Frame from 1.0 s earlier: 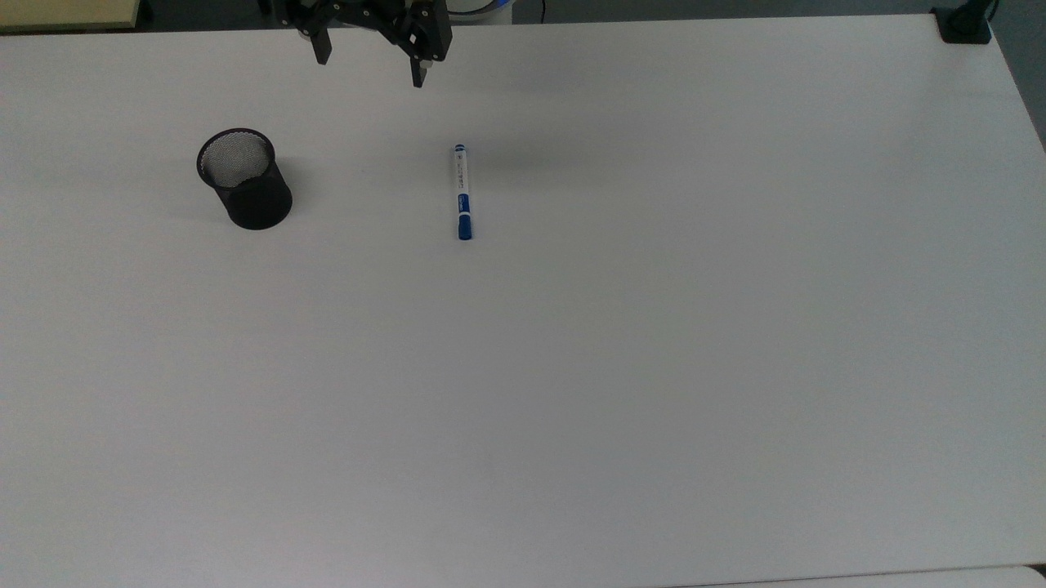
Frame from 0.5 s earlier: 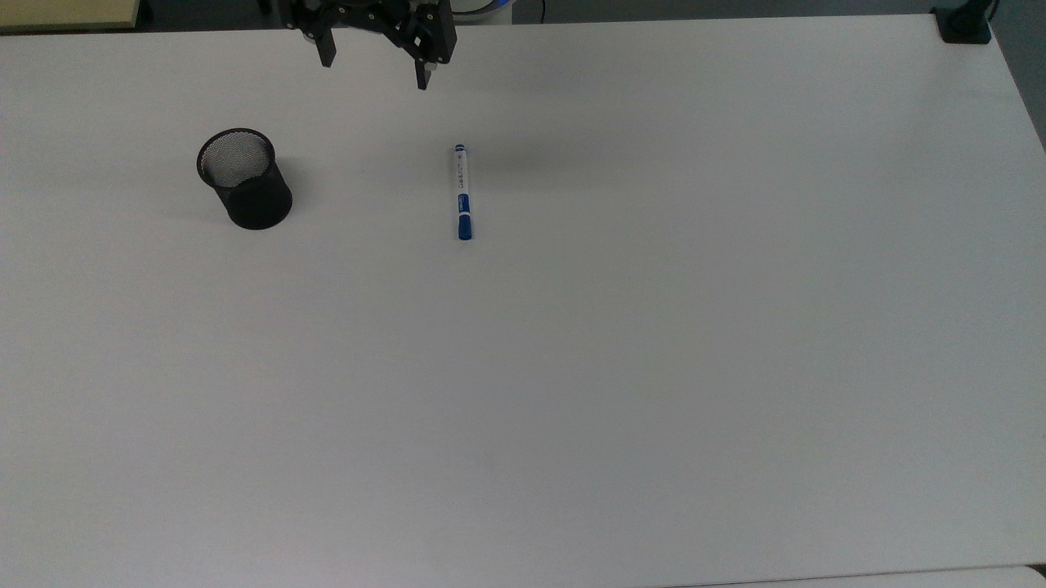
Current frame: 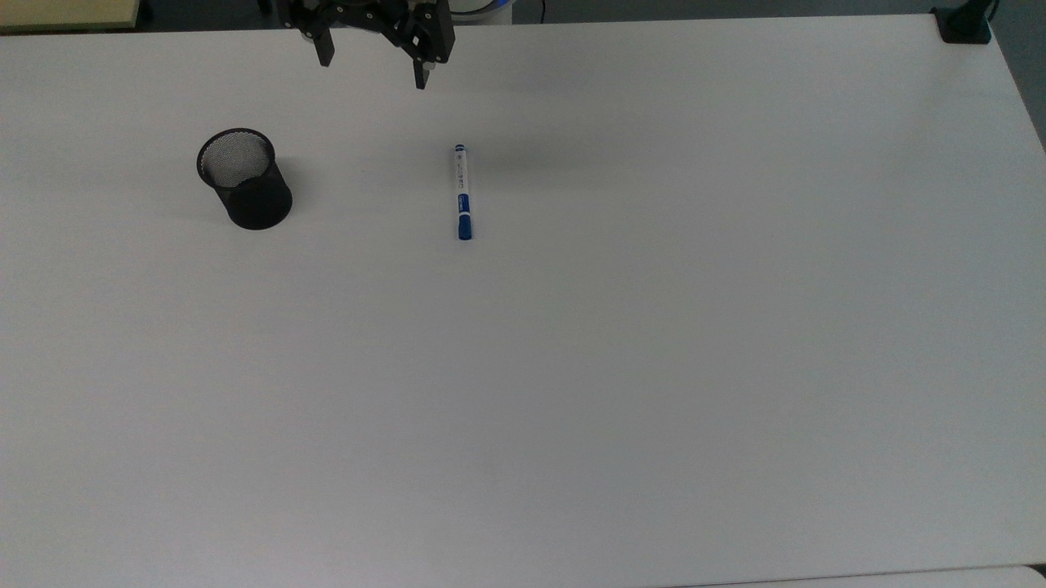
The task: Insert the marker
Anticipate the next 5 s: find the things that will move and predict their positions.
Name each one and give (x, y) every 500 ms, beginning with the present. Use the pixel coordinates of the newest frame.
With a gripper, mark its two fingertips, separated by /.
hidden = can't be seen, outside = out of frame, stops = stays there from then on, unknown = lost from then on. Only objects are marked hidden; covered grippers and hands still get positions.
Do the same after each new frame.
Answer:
blue and white marker: (463, 193) (463, 193) (463, 193) (463, 193) (463, 193) (463, 193) (463, 193) (462, 193) (461, 195) (438, 180) (374, 128)
black robot gripper: (325, 65)/(420, 87) (325, 65)/(420, 87) (326, 64)/(423, 82) (330, 59)/(426, 74) (335, 100)/(424, 110) (375, 157)/(449, 160) (420, 193)/(476, 196) (439, 205)/(479, 213) (453, 211)/(469, 214) (428, 196)/(445, 200) (356, 146)/(375, 151)

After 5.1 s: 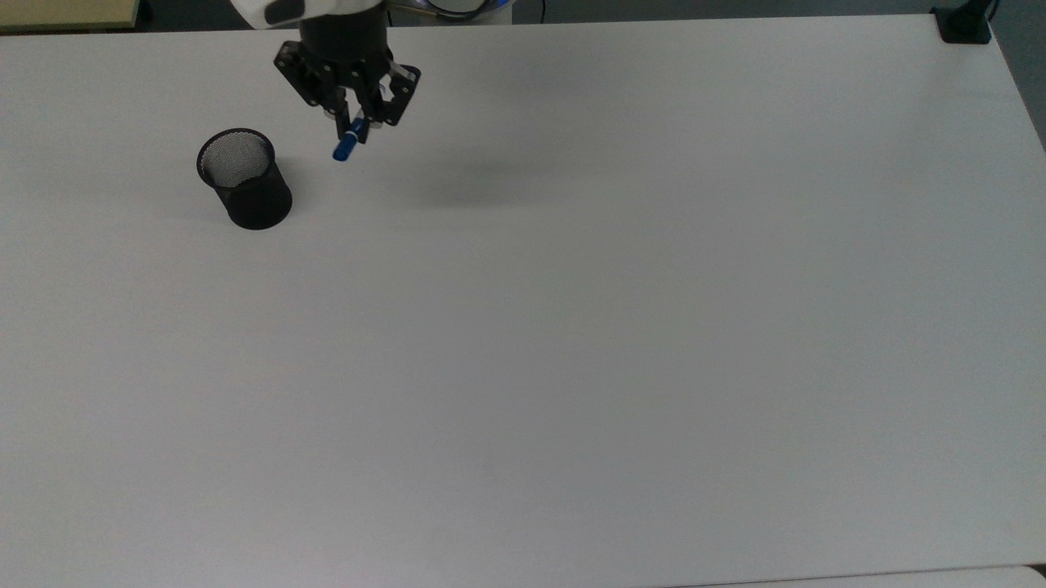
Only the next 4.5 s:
blue and white marker: (363, 119) (289, 147) (218, 160) (217, 169) (212, 166) (217, 165) (239, 167) stops
black robot gripper: (343, 137)/(363, 142) (266, 155)/(283, 163) (202, 163)/(215, 176) (200, 171)/(210, 184) (194, 170)/(205, 183) (197, 169)/(210, 183) (175, 153)/(234, 185) (200, 127)/(280, 163) (296, 90)/(386, 119) (326, 65)/(421, 84)

